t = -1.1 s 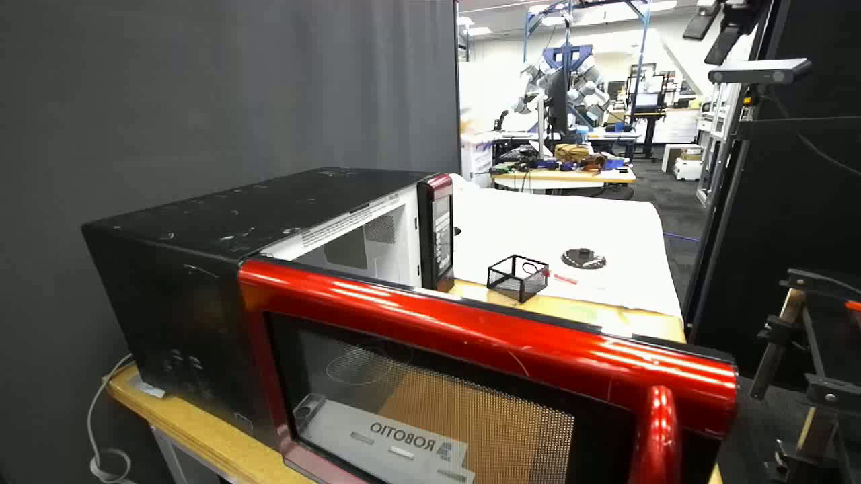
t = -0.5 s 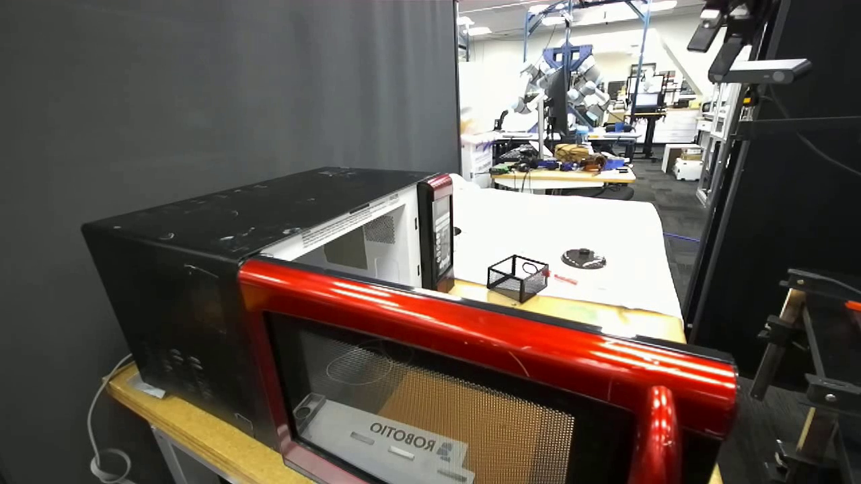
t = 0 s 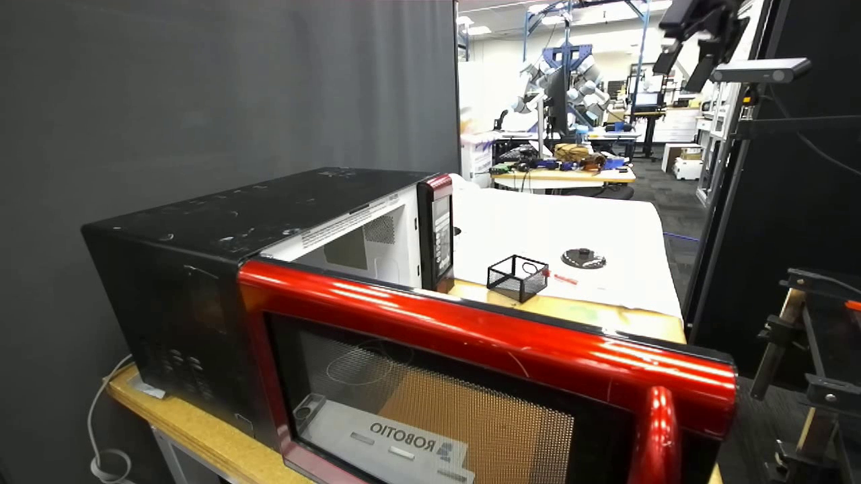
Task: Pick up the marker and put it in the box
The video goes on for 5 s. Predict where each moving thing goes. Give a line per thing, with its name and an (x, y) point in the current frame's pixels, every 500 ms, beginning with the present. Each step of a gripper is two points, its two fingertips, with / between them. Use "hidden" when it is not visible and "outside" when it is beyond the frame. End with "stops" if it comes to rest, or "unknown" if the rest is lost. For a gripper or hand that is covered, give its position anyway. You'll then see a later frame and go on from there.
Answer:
red marker: (561, 277) (561, 277) (561, 277) (561, 277) (561, 277) (561, 277) (561, 277) (561, 277) (563, 277) (568, 269) (575, 255)
gripper: (690, 90)/(662, 74) (630, 151)/(594, 148) (615, 190)/(584, 193) (612, 191)/(582, 196) (608, 217)/(583, 228) (602, 245)/(581, 256) (595, 267)/(573, 275) (583, 280)/(563, 289) (580, 285)/(571, 290) (595, 281)/(591, 284) (604, 249)/(601, 252)

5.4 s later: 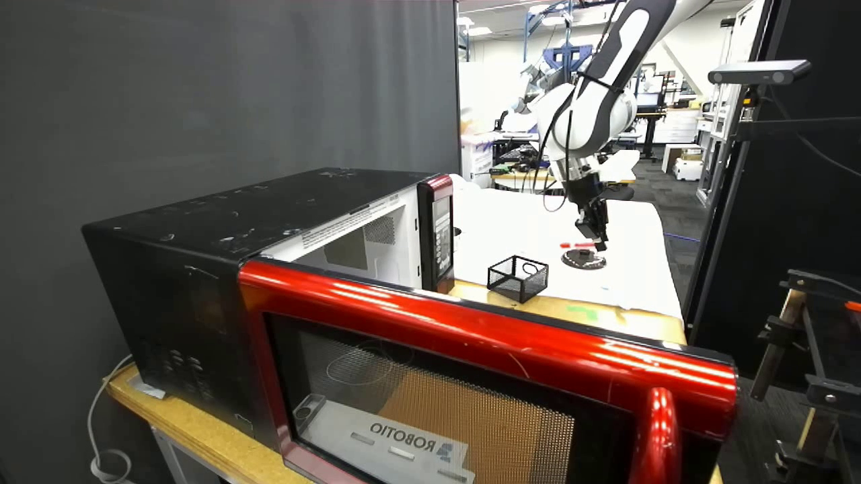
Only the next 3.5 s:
red marker: (581, 245) (560, 241) (545, 254) (526, 259) (514, 277) (513, 284) stops
gripper: (604, 246)/(602, 250) (582, 240)/(581, 244) (568, 254)/(568, 258) (546, 259)/(546, 264) (542, 259)/(541, 269) (545, 245)/(544, 266) (557, 225)/(551, 242) (570, 211)/(557, 225)

